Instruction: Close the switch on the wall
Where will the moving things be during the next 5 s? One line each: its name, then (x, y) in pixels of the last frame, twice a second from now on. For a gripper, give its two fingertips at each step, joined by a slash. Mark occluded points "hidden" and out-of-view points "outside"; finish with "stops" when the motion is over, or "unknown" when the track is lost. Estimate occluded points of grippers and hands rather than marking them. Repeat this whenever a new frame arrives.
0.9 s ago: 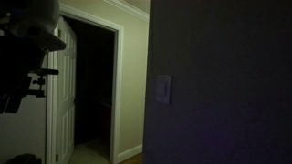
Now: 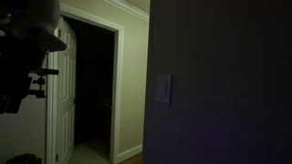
black robot gripper: (11, 113)/(1, 113) (44, 122)/(38, 119) (78, 131)/(74, 125) (107, 130)/(98, 127) (111, 129)/(102, 125) (122, 128)/(114, 122) (134, 118)/(128, 114) (145, 104)/(142, 103) (155, 94)/(154, 93) (162, 89)/(160, 88) (165, 84)/(163, 84)

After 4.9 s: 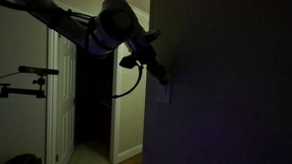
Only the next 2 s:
black robot gripper: (165, 84)/(163, 84) (164, 86)/(162, 85) (161, 89)/(159, 89) (145, 108)/(144, 106) (121, 127)/(120, 124)

